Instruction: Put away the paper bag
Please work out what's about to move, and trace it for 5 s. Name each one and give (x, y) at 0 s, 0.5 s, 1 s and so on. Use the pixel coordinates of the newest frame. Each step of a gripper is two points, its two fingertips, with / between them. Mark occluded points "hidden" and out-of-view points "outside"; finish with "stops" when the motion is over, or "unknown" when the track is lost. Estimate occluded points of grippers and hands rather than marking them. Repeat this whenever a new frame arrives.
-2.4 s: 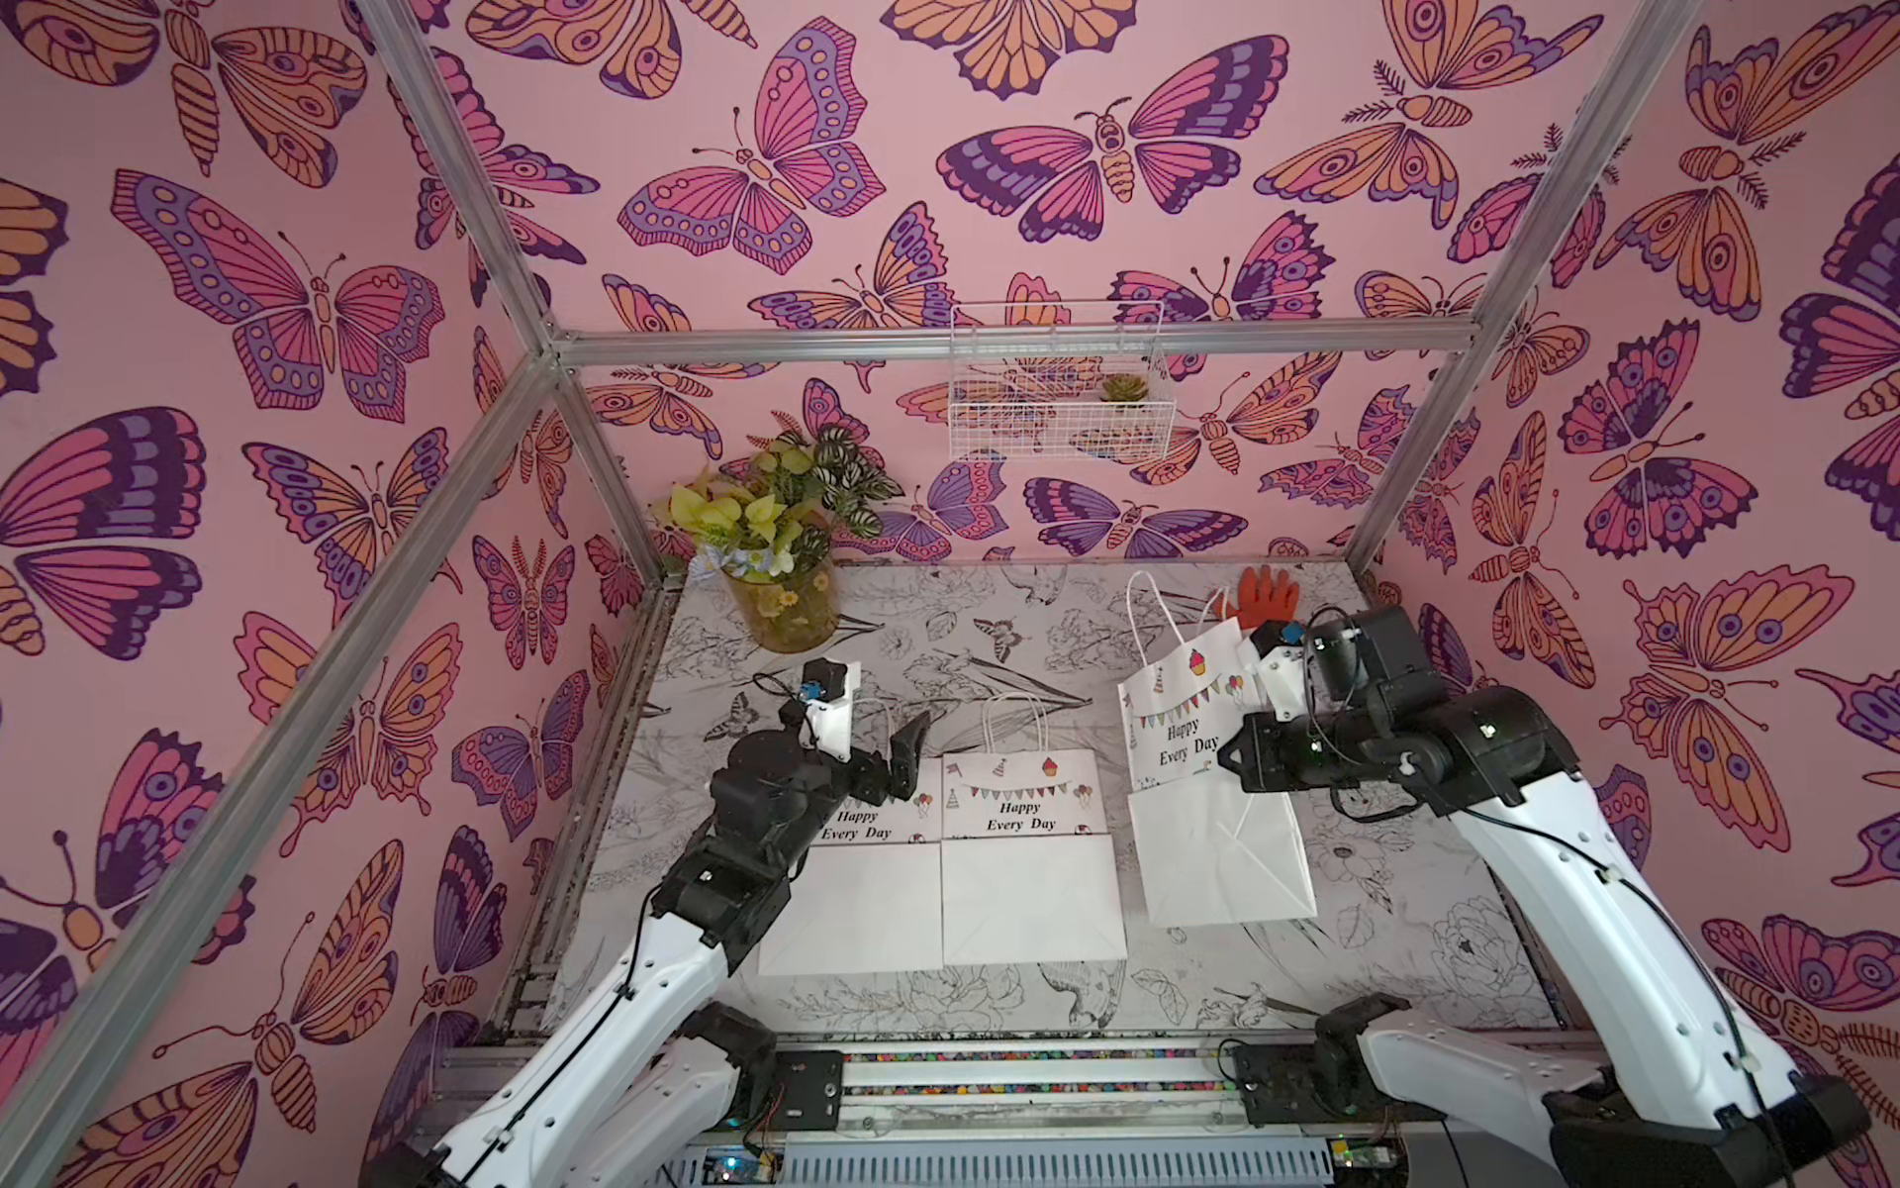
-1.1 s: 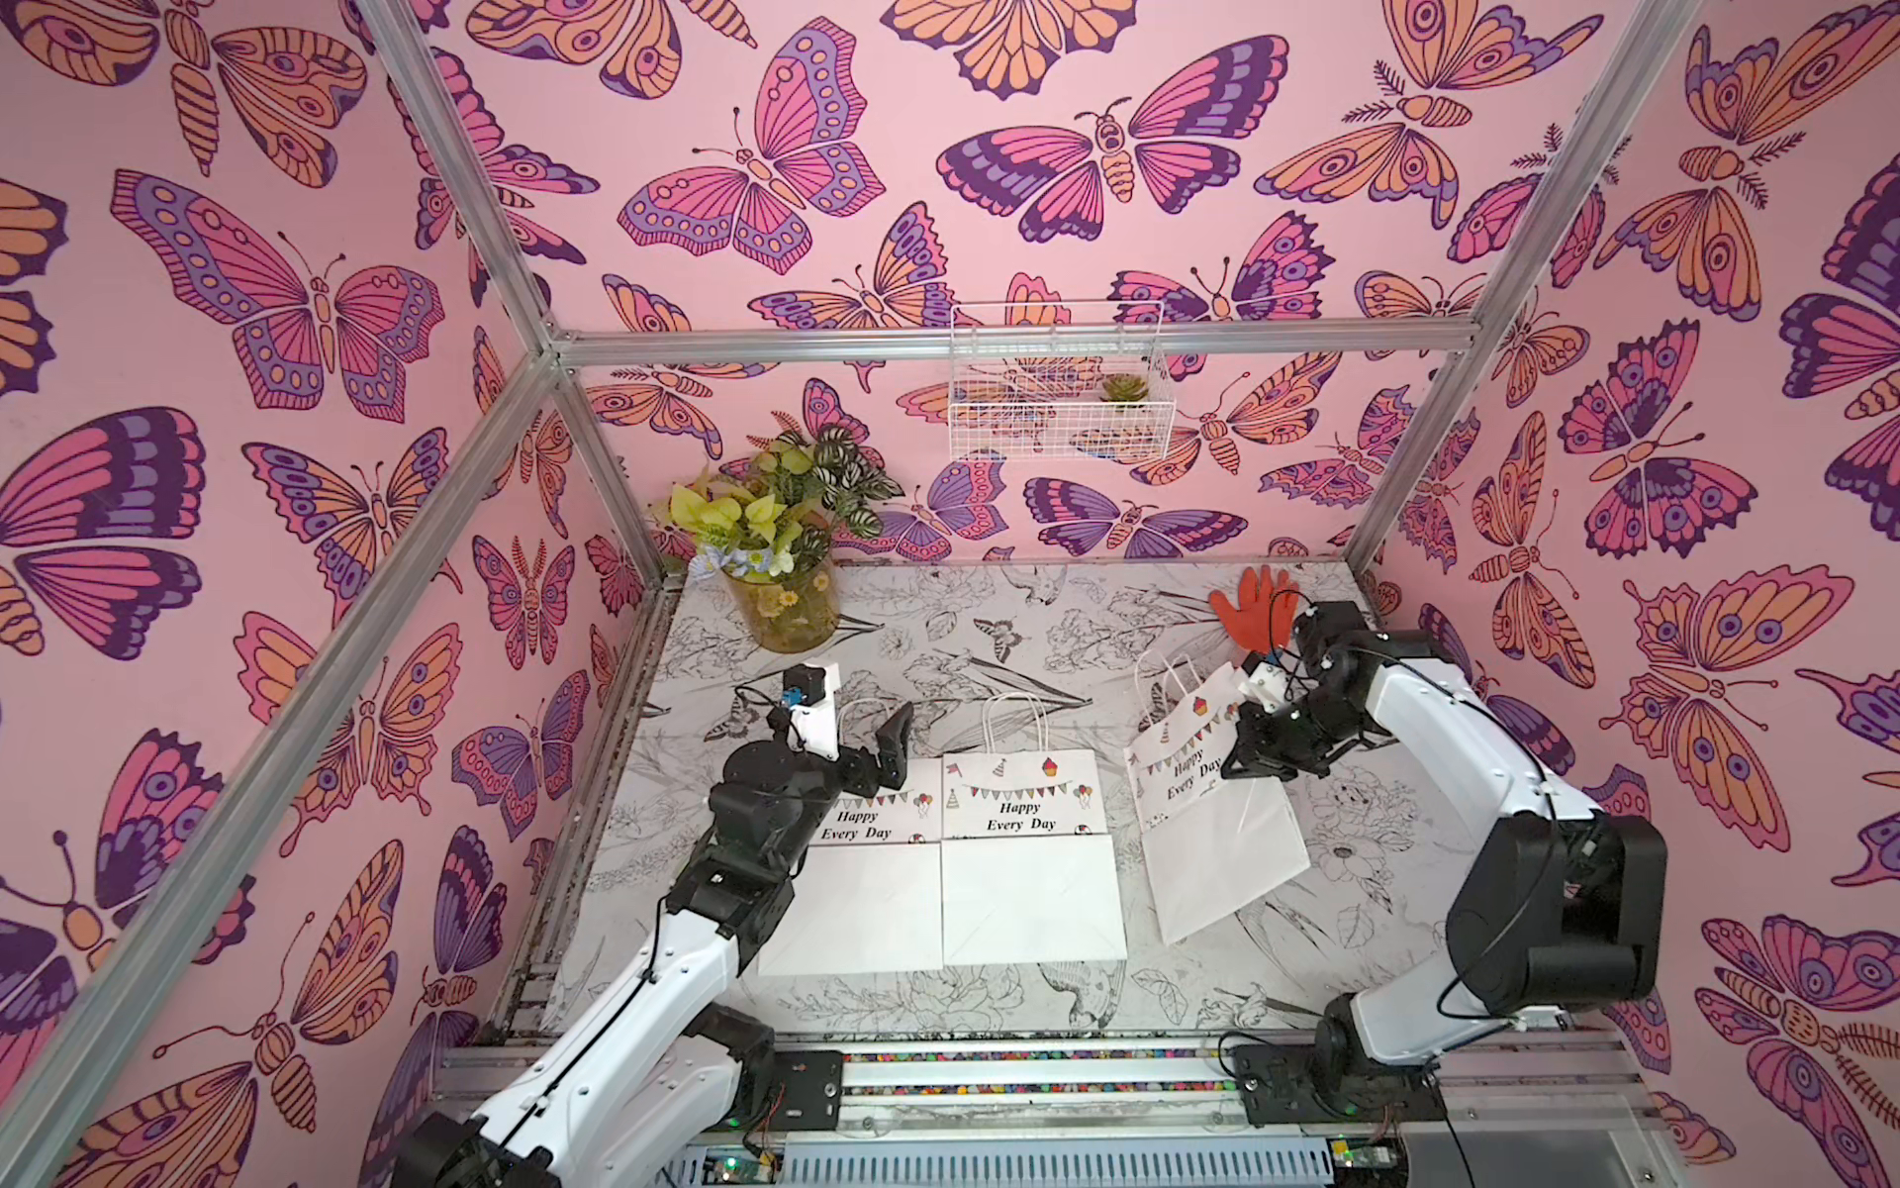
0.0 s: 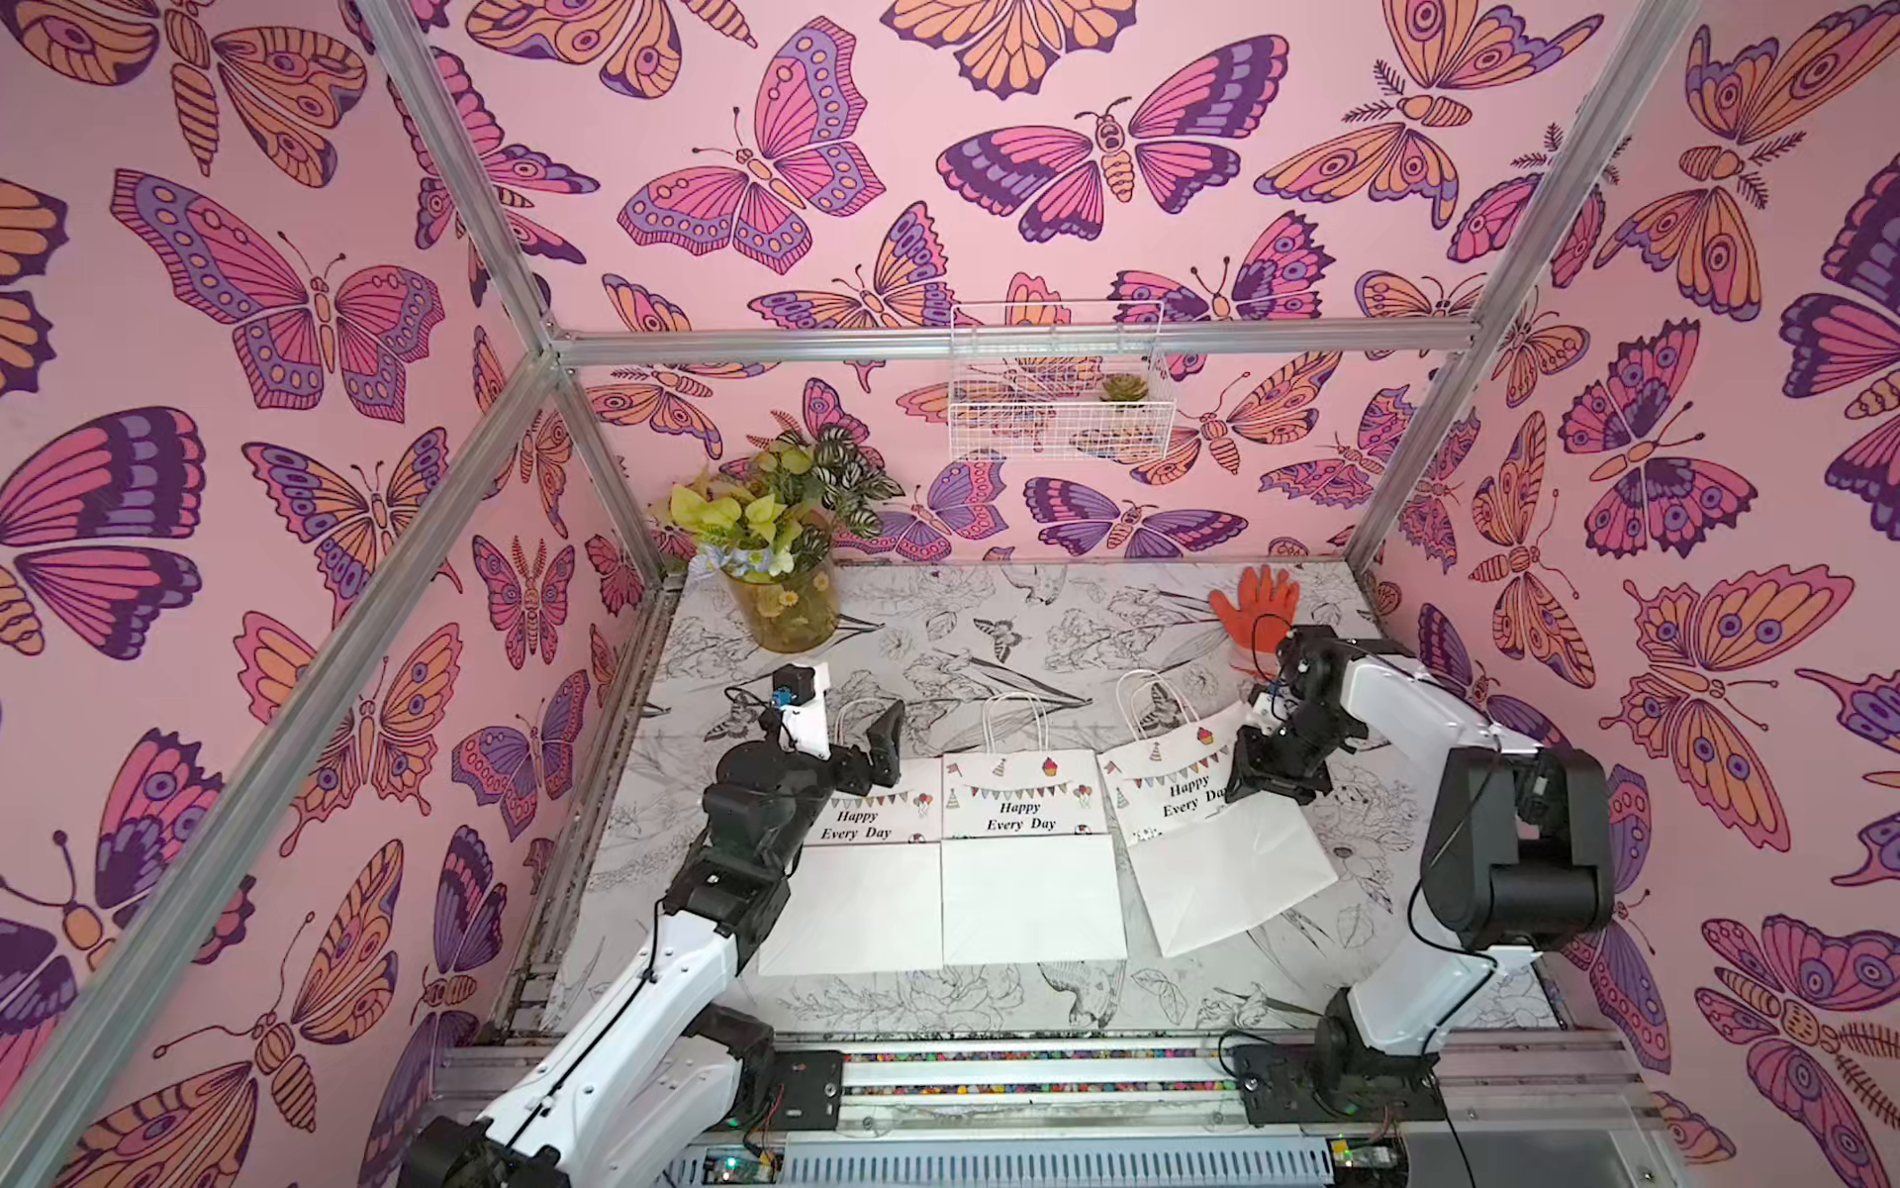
robot's left gripper: (824, 690)/(900, 704) (821, 690)/(897, 703) (821, 691)/(896, 704) (819, 691)/(894, 704) (819, 691)/(894, 704) (820, 691)/(895, 704) (818, 693)/(893, 705) (789, 700)/(870, 713) (736, 756)/(822, 757) (753, 756)/(830, 761) (753, 746)/(827, 749)
robot's right gripper: (1227, 799)/(1256, 807) (1225, 809)/(1265, 823) (1227, 798)/(1273, 816) (1227, 785)/(1289, 805) (1215, 789)/(1273, 812) (1209, 788)/(1264, 814) (1233, 757)/(1301, 780) (1290, 708)/(1369, 728) (1280, 726)/(1357, 739) (1275, 741)/(1352, 752) (1249, 741)/(1323, 749)

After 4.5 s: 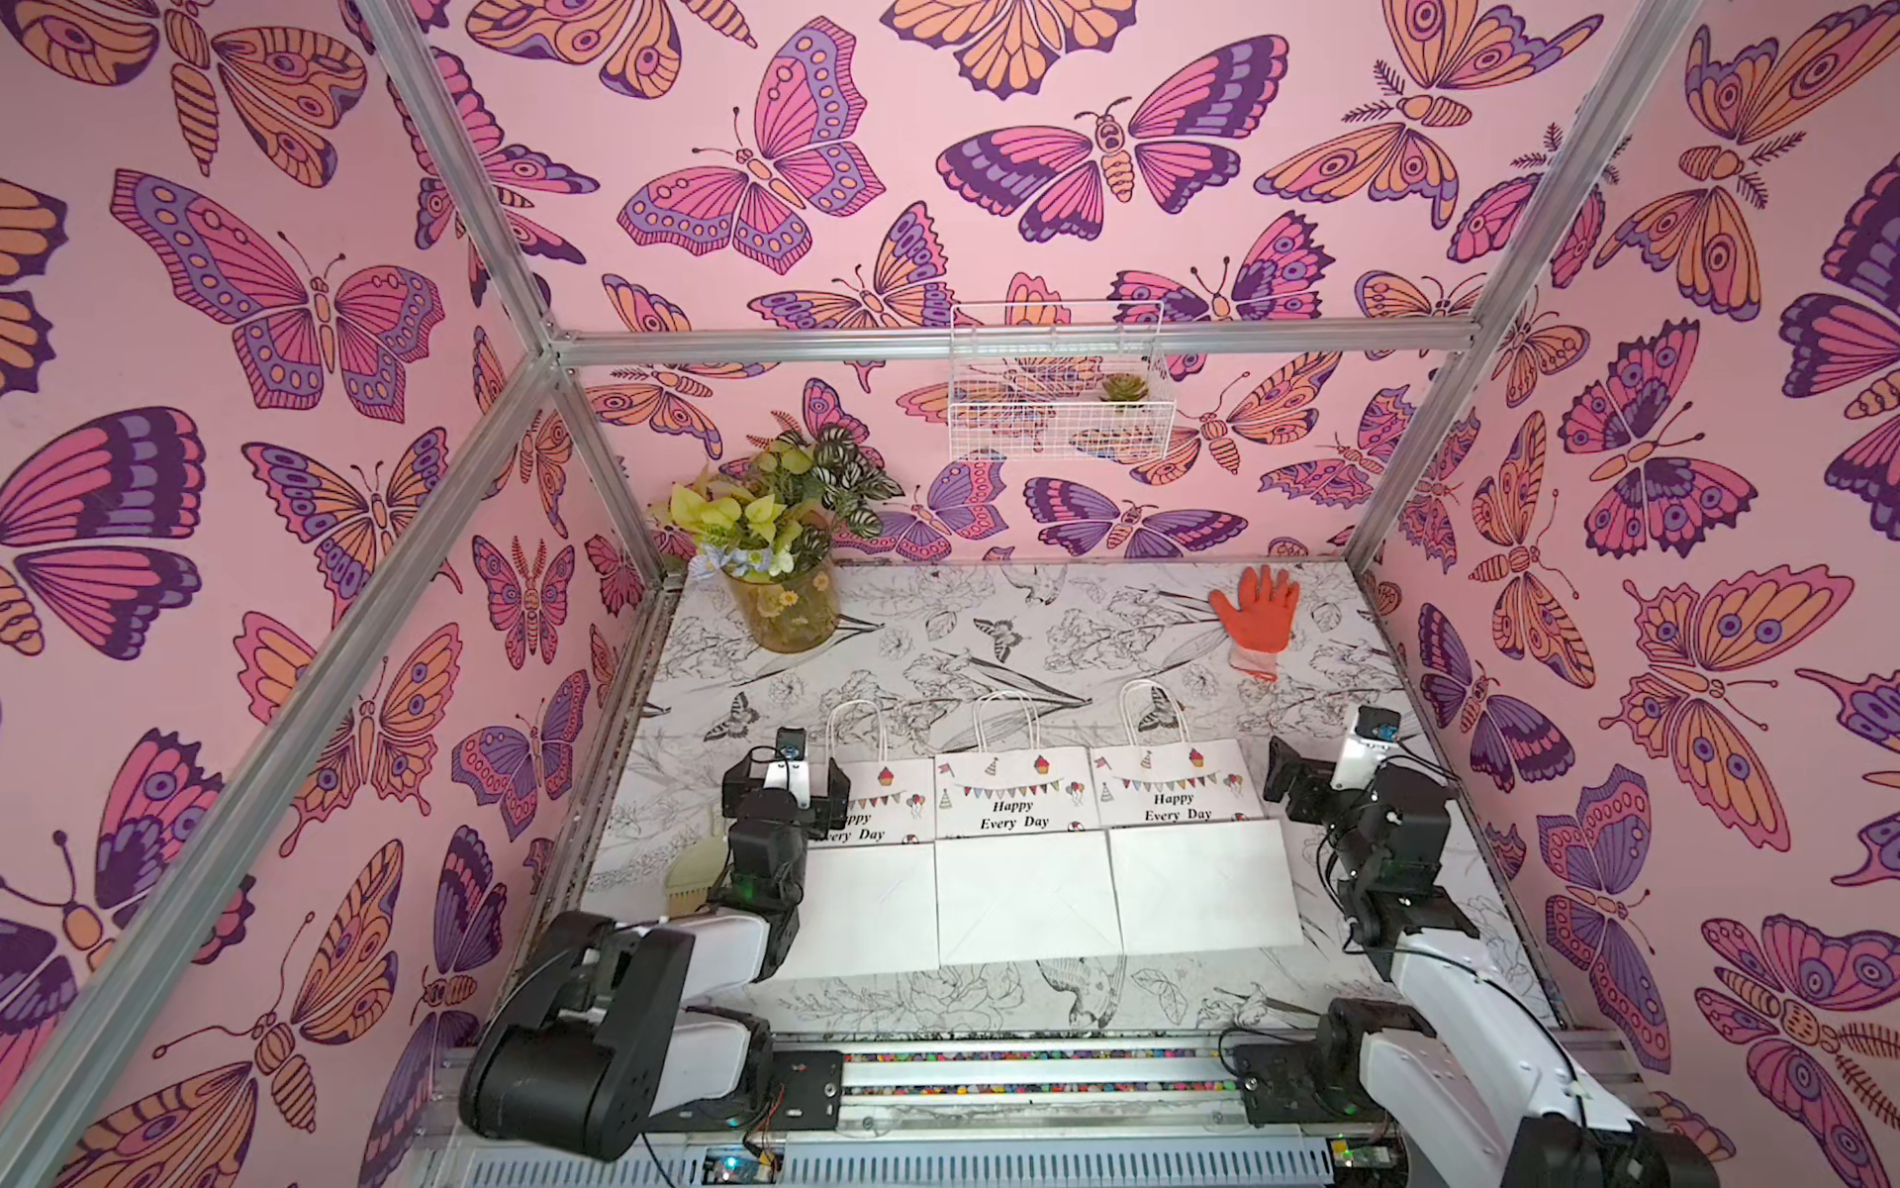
robot's right gripper: (1275, 741)/(1352, 752) (1249, 741)/(1323, 749) (1246, 730)/(1320, 736) (1230, 729)/(1301, 731) (1223, 720)/(1294, 720) (1223, 721)/(1293, 721) (1228, 722)/(1290, 722) stops

